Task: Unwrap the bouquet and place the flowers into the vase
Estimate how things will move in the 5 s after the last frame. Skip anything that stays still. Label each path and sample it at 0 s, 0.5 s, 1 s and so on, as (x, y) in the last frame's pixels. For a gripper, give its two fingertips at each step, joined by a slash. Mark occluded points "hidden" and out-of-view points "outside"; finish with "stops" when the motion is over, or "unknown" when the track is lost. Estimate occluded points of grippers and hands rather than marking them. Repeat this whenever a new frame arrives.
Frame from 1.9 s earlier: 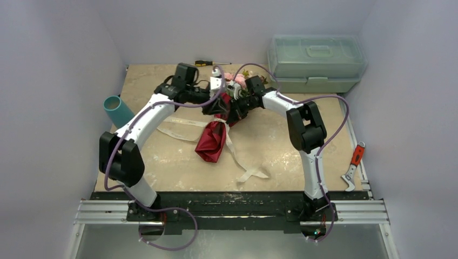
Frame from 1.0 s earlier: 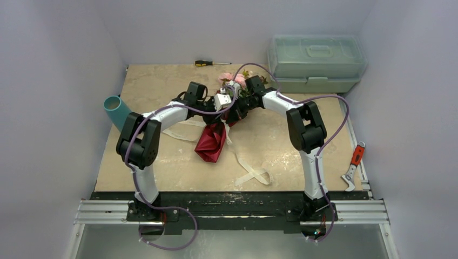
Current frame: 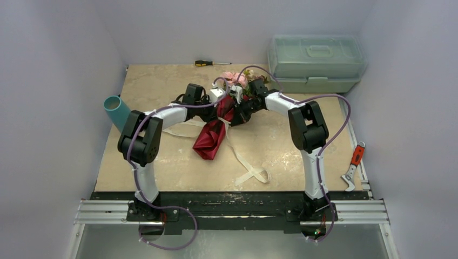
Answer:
cream ribbon: (219, 137) (218, 136) (218, 136) (218, 137) (218, 137) (218, 137) (219, 137) (222, 138) (230, 140) (235, 142) (235, 142)
dark red wrapping paper: (218, 126) (214, 125) (215, 125) (215, 125) (215, 125) (215, 125) (217, 126) (220, 128) (226, 130) (230, 132) (230, 132)
robot's left gripper: (216, 117)/(217, 118) (212, 115)/(212, 115) (213, 117)/(213, 117) (213, 117)/(214, 117) (212, 118)/(213, 118) (213, 118)/(213, 118) (213, 118)/(214, 119) (215, 120)/(215, 121) (207, 123)/(209, 125) (230, 119)/(231, 125) (232, 119)/(233, 123)
robot's right gripper: (232, 125)/(232, 125) (231, 121)/(232, 120) (220, 119)/(222, 117) (222, 122)/(223, 121) (237, 119)/(237, 119) (219, 119)/(222, 117) (220, 122)/(220, 122) (228, 123)/(228, 122) (238, 126)/(239, 125) (237, 125)/(238, 124) (237, 122)/(238, 121)

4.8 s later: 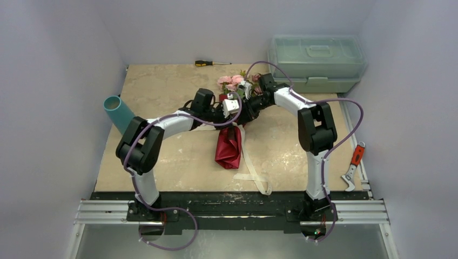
cream ribbon: (235, 142) (235, 142) (236, 140) (237, 138) (238, 137) (238, 137) (238, 137) (235, 137) (220, 128) stops
dark red wrapping paper: (230, 132) (230, 132) (229, 131) (227, 129) (226, 129) (226, 130) (226, 130) (225, 130) (225, 127) (225, 129) (220, 128)
robot's left gripper: (232, 120)/(233, 125) (231, 120)/(233, 124) (231, 121)/(232, 124) (225, 121)/(225, 121) (213, 120)/(213, 120) (220, 115)/(222, 119) (225, 117)/(226, 121) (223, 122)/(224, 123) (206, 116)/(206, 116) (203, 117)/(207, 120) (221, 112)/(223, 117)
robot's right gripper: (237, 124)/(238, 122) (237, 123)/(239, 121) (238, 125)/(239, 124) (238, 126)/(238, 126) (242, 128)/(242, 128) (243, 127)/(245, 124) (235, 127)/(237, 125) (237, 127)/(237, 127) (245, 133)/(245, 132) (246, 132)/(247, 130) (232, 125)/(234, 122)

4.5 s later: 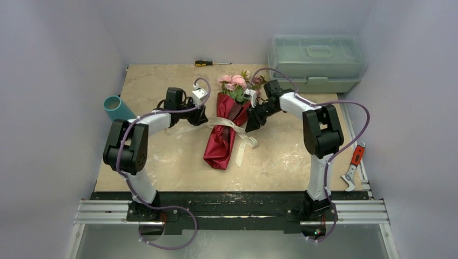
cream ribbon: (218, 128) (219, 128) (219, 127) (219, 127) (222, 128) (223, 129) (223, 129) (226, 127) (238, 126) (247, 130) (249, 131)
dark red wrapping paper: (225, 129) (220, 128) (215, 126) stops
robot's left gripper: (205, 116)/(208, 120) (221, 112)/(223, 117) (221, 117)/(221, 118) (198, 114)/(198, 115) (205, 113)/(207, 116) (208, 113)/(210, 116) (208, 113)/(211, 117) (207, 110)/(211, 116) (208, 107)/(211, 114) (223, 114)/(223, 122) (241, 123)/(240, 133)
robot's right gripper: (245, 131)/(247, 129) (231, 126)/(233, 122) (233, 128)/(233, 128) (253, 134)/(253, 134) (248, 127)/(252, 123) (227, 133)/(230, 127) (227, 130)/(231, 124) (233, 126)/(233, 126) (269, 122)/(269, 122) (282, 125)/(282, 125) (283, 124)/(283, 124)

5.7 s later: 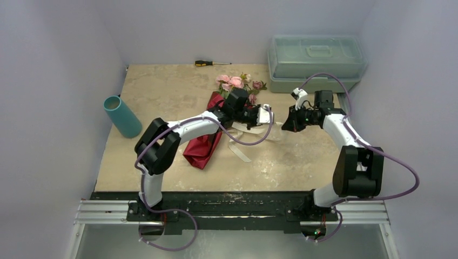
cream ribbon: (251, 132) (251, 130) (253, 130) (256, 132) (259, 134) (261, 135) (258, 134) (248, 131) (247, 130) (235, 126) (223, 121)
robot's left gripper: (270, 122)/(270, 124) (245, 116)/(245, 130) (243, 123)/(243, 128) (281, 117)/(281, 118) (244, 115)/(245, 126) (238, 134)/(239, 141) (229, 99)/(229, 99) (177, 79)/(177, 79) (188, 64)/(188, 65) (190, 57)/(191, 57) (186, 45)/(187, 45)
robot's right gripper: (282, 127)/(282, 127) (283, 122)/(283, 122) (284, 114)/(284, 114) (283, 117)/(284, 117) (287, 121)/(287, 121) (288, 123)/(288, 122) (291, 125)/(292, 125) (292, 124)/(302, 119) (250, 97)/(262, 89) (200, 108)/(209, 97) (200, 120)/(209, 109)

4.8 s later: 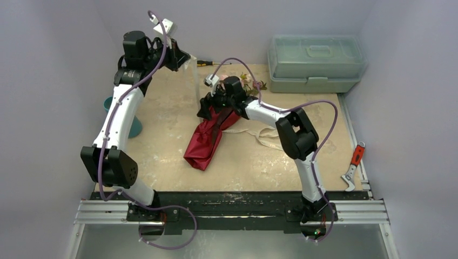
cream ribbon: (228, 124) (213, 115) (209, 107) (213, 125) (218, 127) (218, 127) (218, 126) (218, 123) (215, 107) (186, 69) (181, 75)
dark red wrapping paper: (213, 127) (218, 133) (231, 132) (233, 135) (236, 137) stops
bunch of pink flowers: (237, 90) (238, 91) (247, 89) stops
robot's left gripper: (190, 55)/(190, 55) (170, 16)/(171, 16) outside (160, 65)/(161, 65) (190, 99)/(198, 109) (209, 122)/(209, 133) (209, 127)/(209, 128) (206, 105)/(206, 105) (204, 72)/(205, 73) outside outside
robot's right gripper: (197, 114)/(207, 102) (207, 127)/(215, 115) (223, 124)/(229, 113) (224, 127)/(230, 116) (224, 128)/(231, 118) stops

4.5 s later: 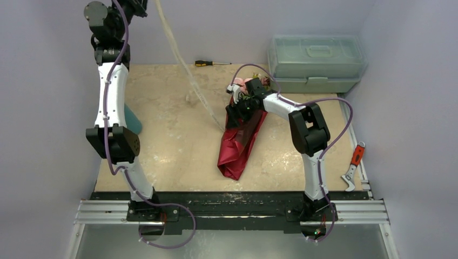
cream ribbon: (184, 66) (181, 76) (177, 86) (174, 96) (173, 95) (172, 94) (171, 92) stops
dark red wrapping paper: (238, 138) (239, 137) (239, 137) (239, 136) (236, 135) (234, 133) (228, 133) (217, 133) (210, 126) stops
robot's left gripper: outside outside (149, 43)/(160, 45) (216, 93)/(227, 105) (249, 122)/(258, 132) (246, 120)/(246, 120) (209, 109)/(210, 109) (186, 117)/(187, 118) (177, 116)/(178, 116) (168, 107)/(181, 114) (183, 86)/(201, 94)
robot's right gripper: (226, 127)/(233, 119) (226, 127)/(233, 118) (218, 107)/(226, 98) (258, 89)/(270, 83) (274, 117)/(287, 113) (270, 128)/(282, 123) (254, 130)/(265, 125) (248, 119)/(258, 114) (246, 115)/(256, 110) (250, 119)/(260, 112) (257, 117)/(268, 108)

